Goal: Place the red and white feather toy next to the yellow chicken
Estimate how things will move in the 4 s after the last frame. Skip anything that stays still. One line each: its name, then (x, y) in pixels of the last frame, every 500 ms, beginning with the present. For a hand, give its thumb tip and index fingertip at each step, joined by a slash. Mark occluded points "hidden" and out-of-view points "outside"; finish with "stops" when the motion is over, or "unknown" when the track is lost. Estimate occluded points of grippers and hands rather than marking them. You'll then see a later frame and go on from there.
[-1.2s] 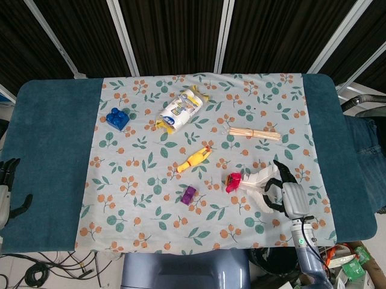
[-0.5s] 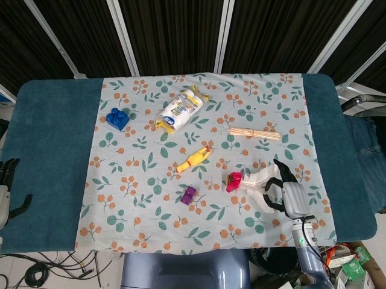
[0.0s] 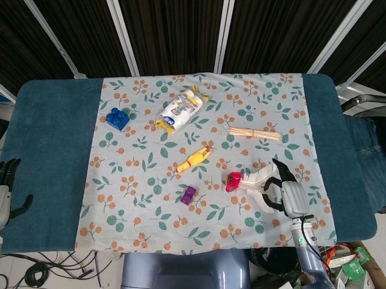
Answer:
red and white feather toy: (253, 184) (250, 179) (243, 172) (239, 167) (230, 166) (220, 166) stops
right robot hand: (264, 195)/(265, 189) (258, 190)/(259, 184) (248, 184)/(247, 177) (242, 176)/(241, 170) (233, 173)/(230, 166) (229, 179)/(214, 148) (255, 174)/(251, 136) (295, 195)/(301, 159) (315, 208)/(324, 174)

